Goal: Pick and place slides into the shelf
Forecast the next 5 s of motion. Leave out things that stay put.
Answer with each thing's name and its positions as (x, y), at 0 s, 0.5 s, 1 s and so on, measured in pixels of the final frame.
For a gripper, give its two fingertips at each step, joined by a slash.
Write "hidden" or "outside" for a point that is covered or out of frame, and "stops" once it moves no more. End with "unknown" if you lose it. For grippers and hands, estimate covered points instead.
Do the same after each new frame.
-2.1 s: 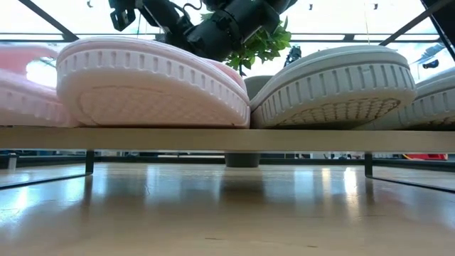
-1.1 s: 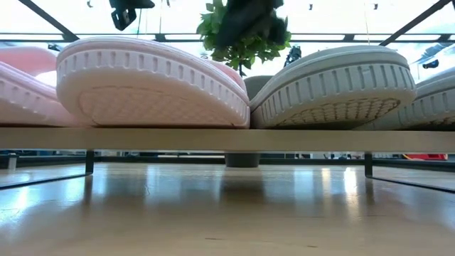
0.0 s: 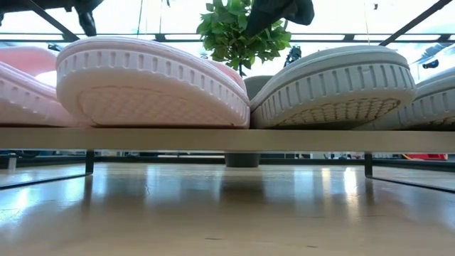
robot's left gripper: outside (116, 10)/(116, 9) (119, 23)/(119, 23) (119, 29)/(119, 29) (119, 43)/(119, 43) (118, 39)/(118, 39) (115, 64)/(115, 64) stops
robot's right gripper: (246, 36)/(246, 36) (246, 38)/(246, 38) (245, 41)/(245, 41) (246, 40)/(246, 40) (246, 39)/(246, 39) (246, 39)/(246, 39) (248, 40)/(248, 40) (275, 47)/(275, 47) (324, 40)/(324, 40) (393, 17)/(393, 17) (385, 17)/(385, 17)

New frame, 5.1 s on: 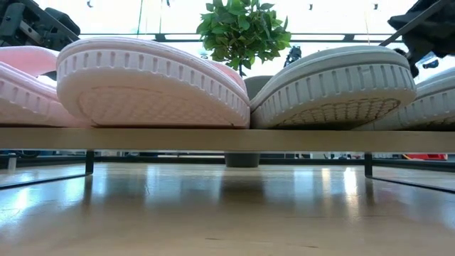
robot's right gripper: (383, 23)/(383, 23) (370, 40)/(370, 40) (360, 55)/(360, 55) (353, 63)/(353, 63) (353, 64)/(353, 64) (352, 68)/(351, 69) stops

